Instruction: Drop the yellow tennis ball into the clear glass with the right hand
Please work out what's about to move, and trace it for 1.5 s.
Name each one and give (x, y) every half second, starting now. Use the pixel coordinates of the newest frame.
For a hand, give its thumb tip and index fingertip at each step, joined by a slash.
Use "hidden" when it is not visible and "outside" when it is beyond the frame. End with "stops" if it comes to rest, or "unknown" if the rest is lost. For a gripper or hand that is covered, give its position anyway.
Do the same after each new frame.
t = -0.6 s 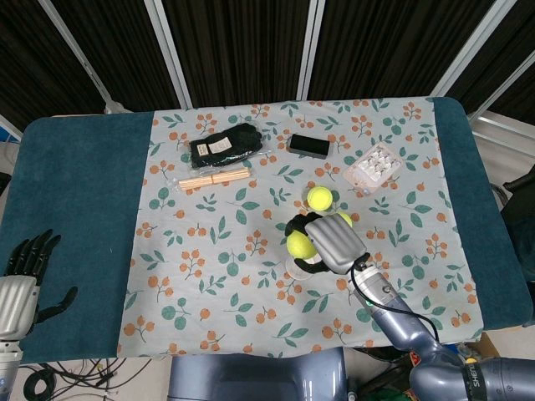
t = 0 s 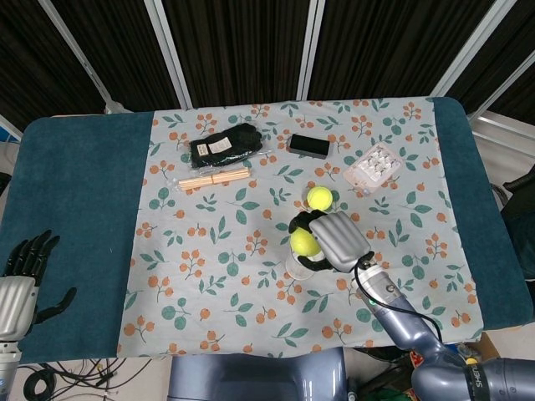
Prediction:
yellow tennis ball: (305, 241) (307, 243) (305, 251) (304, 257)
right robot hand: (299, 257)/(291, 231) (301, 260)/(293, 234) (301, 265)/(284, 219) (313, 263)/(296, 208)

